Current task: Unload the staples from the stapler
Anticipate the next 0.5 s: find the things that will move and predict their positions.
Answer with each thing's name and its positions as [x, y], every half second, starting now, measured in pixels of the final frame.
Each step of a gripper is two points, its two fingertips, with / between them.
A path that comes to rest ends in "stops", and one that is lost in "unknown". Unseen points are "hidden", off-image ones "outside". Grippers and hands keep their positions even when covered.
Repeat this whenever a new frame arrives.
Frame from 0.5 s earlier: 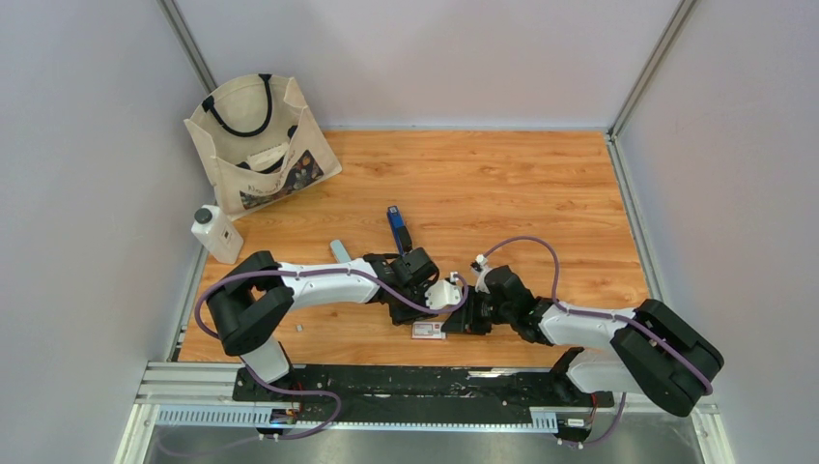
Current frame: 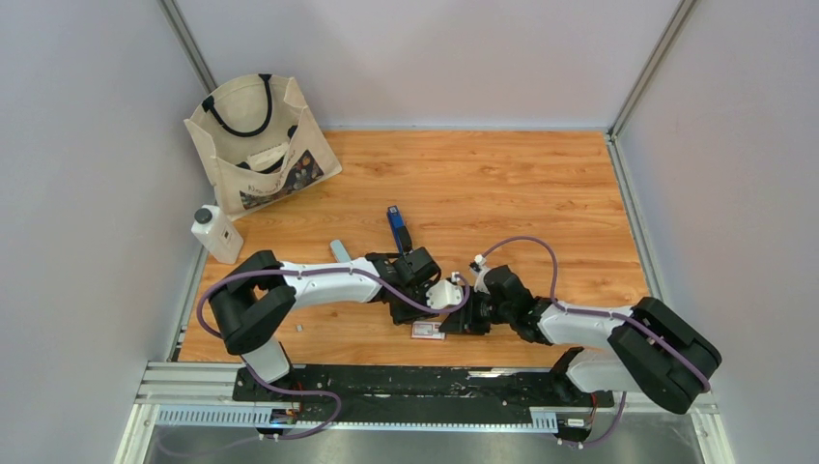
robot's left gripper: [409, 311]/[411, 323] [402, 270]/[406, 288]
robot's right gripper: [439, 329]/[445, 330] [450, 307]/[479, 311]

